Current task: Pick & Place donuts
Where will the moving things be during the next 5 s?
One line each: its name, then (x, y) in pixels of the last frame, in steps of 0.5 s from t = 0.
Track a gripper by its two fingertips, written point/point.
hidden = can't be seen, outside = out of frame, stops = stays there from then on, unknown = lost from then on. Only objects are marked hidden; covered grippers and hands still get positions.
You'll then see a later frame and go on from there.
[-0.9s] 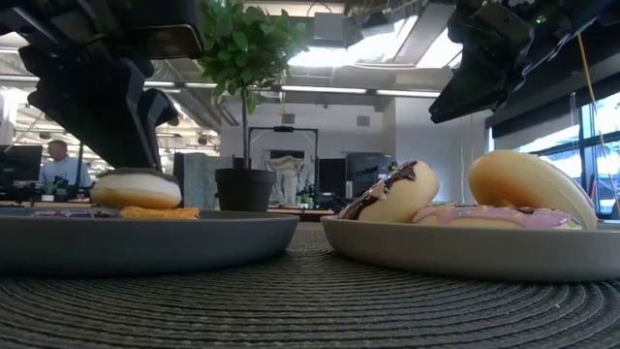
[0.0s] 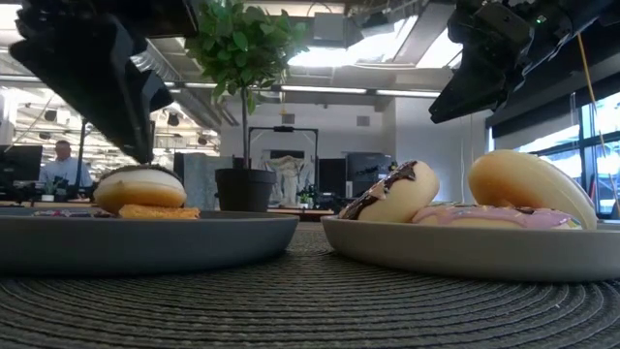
robot's left gripper: (148, 158)/(136, 151) (204, 25)/(191, 5) (223, 10)/outside (187, 69)/(178, 57) (174, 99)/(168, 90) (176, 89)/(172, 81) (176, 90)/(171, 82) (178, 102)/(175, 95) (178, 108)/(175, 103) stops
robot's right gripper: (430, 113)/(432, 119) (431, 113)/(432, 119) (468, 91)/(462, 103) (496, 87)/(486, 99) (509, 69)/(499, 81) (509, 77)/(500, 87) (509, 76)/(500, 87) (503, 71)/(495, 81) (497, 78)/(491, 82) stops

